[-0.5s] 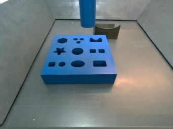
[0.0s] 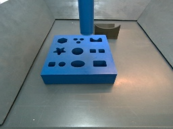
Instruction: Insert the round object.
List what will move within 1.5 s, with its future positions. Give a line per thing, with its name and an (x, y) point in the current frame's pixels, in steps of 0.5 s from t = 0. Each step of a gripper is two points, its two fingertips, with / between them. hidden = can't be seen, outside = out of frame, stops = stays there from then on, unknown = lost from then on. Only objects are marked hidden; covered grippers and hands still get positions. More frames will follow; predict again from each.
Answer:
blue cylinder: (86, 12) (74, 28) (75, 35) (75, 41)
robot gripper: outside (64, 17)/(80, 18) (65, 24)/(80, 25) (66, 31)/(80, 32)

